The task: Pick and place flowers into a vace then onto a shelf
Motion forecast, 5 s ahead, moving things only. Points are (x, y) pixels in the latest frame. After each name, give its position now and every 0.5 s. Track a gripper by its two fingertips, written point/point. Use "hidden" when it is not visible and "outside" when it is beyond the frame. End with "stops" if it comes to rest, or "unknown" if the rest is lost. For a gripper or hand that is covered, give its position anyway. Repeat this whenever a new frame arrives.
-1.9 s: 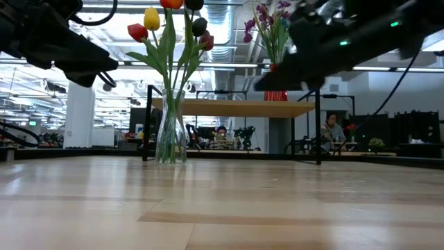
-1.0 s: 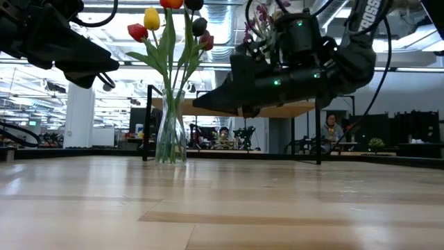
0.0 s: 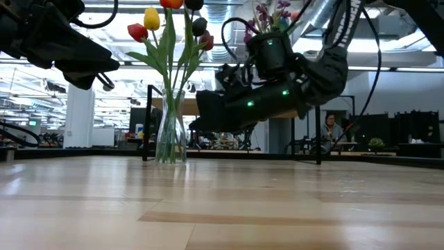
robot's right gripper: (193, 124)/(193, 124) (193, 131)/(193, 131) (178, 122)/(178, 122) (168, 111)/(168, 111) (171, 112)/(171, 112) (174, 110)/(174, 110) (169, 120)/(169, 120) (192, 126)/(192, 126) (196, 120)/(196, 120) (189, 119)/(189, 119) (188, 119)/(188, 119)

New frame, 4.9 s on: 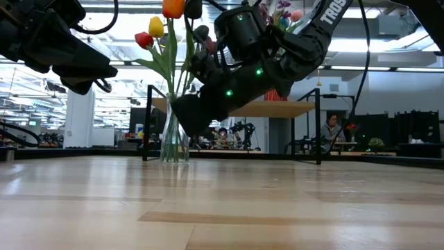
robot's left gripper: (116, 70)/(108, 62) (115, 70)/(108, 62) (115, 70)/(108, 62) (115, 70)/(108, 62) (121, 73)/(116, 66) (128, 92)/(129, 88) (132, 108)/(136, 108) (146, 115)/(150, 114) (144, 112)/(153, 112) (149, 113)/(162, 111) (154, 116)/(166, 115)
robot's right gripper: (183, 117)/(183, 117) (193, 117)/(193, 117) (186, 115)/(186, 115) (177, 111)/(177, 111) (178, 120)/(178, 120) (188, 118)/(188, 118) (225, 103)/(225, 103) (235, 107)/(235, 107) (238, 109)/(238, 109) stops

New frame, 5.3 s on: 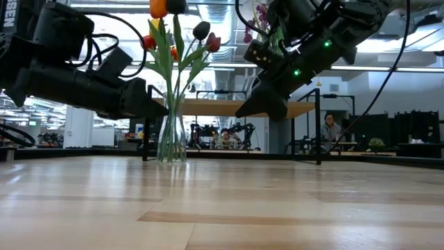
clear glass vase with tulips: (174, 88) (174, 88) (175, 88) (177, 87) (177, 87) (177, 86) (178, 69) (172, 41) (166, 14) (180, 23) (189, 55)
robot's left gripper: (159, 113)/(170, 113) (165, 109)/(175, 109) (173, 108)/(182, 107) (178, 108)/(187, 108) (177, 108)/(186, 108) (178, 107)/(186, 106) (180, 93)/(187, 90) (171, 60)/(178, 54) (167, 26)/(173, 20) (181, 32)/(187, 26) (191, 64)/(197, 60)

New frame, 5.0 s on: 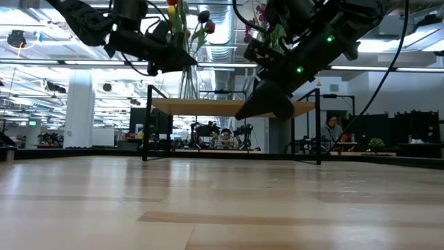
robot's left gripper: (191, 64)/(197, 60) (192, 67)/(198, 64) (193, 68)/(199, 64) (185, 67)/(194, 63) (172, 55)/(180, 51) (143, 34)/(147, 21) (130, 4)/outside (110, 19)/outside (103, 19)/outside (105, 31)/(72, 9) (105, 43)/(73, 22)
robot's right gripper: (238, 115)/(238, 115) (239, 117)/(239, 117) (240, 117)/(240, 117) (240, 117)/(240, 117) (239, 116)/(239, 116) (253, 85)/(253, 85) outside outside (394, 6)/(394, 6) (394, 36)/(394, 36) (394, 37)/(394, 37)

